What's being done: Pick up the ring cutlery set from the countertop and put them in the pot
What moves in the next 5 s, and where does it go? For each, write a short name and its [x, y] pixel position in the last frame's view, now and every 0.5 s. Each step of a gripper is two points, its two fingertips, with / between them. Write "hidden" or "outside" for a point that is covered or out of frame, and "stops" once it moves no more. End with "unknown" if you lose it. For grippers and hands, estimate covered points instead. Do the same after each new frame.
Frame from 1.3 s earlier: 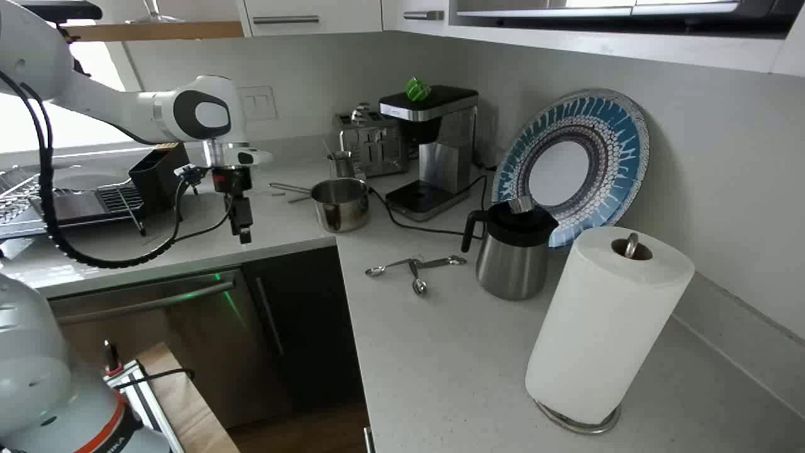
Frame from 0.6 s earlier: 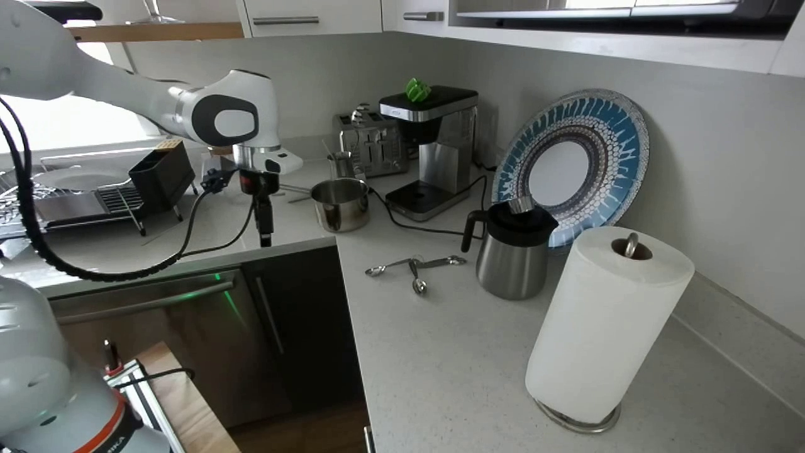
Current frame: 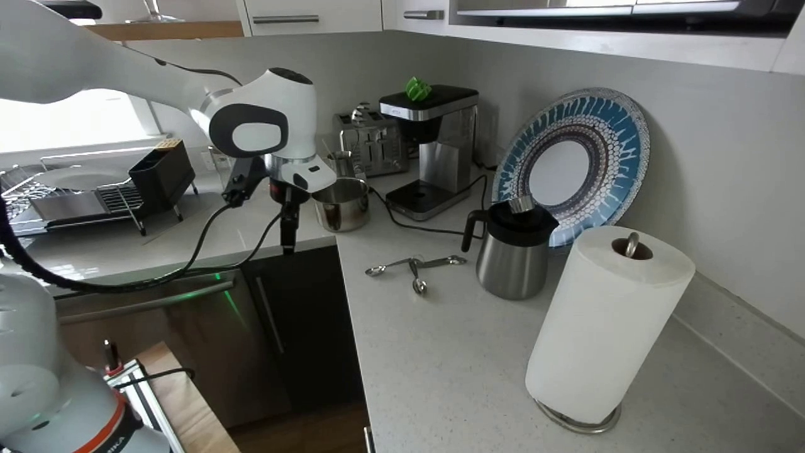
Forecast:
metal measuring spoon set on ring: [415, 269] [415, 269] [415, 269] [415, 269] [415, 269] [415, 269] [415, 269] [415, 269] [416, 267] [411, 257] [402, 240]
gripper: [289, 255]/[290, 230] [356, 236]/[363, 209] [407, 242]/[417, 220] [400, 253]/[409, 237] [401, 263]/[408, 246] [406, 255]/[413, 237] [414, 255]/[419, 242] [417, 258]/[421, 251] [419, 260]/[419, 260] [415, 251]/[415, 251] [406, 211]/[406, 211]

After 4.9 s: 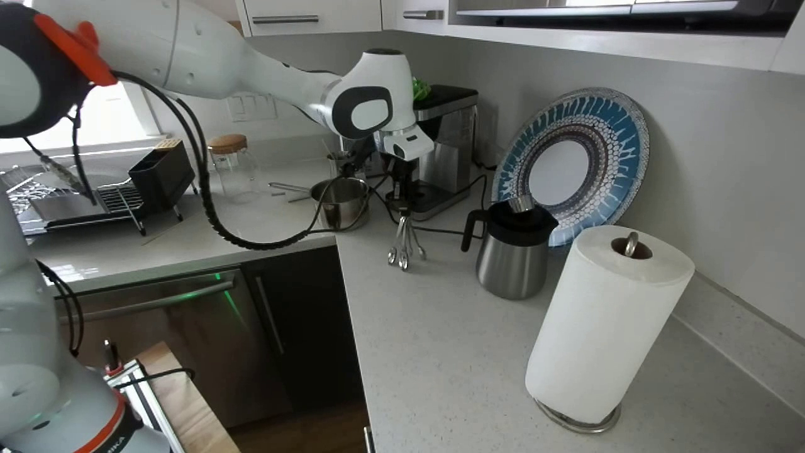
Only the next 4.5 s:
metal measuring spoon set on ring: [405, 245] [380, 206] [344, 180] [349, 180] [352, 160] [363, 165] [361, 169] [351, 172] [345, 179] [349, 184]
gripper: [406, 217]/[407, 216] [374, 178]/[374, 177] [350, 161]/[350, 160] [347, 149]/[347, 149] [350, 130]/[350, 129] [362, 135]/[362, 134] [359, 138]/[359, 137] [349, 143]/[349, 142] [344, 150]/[344, 150] [352, 167]/[352, 167]

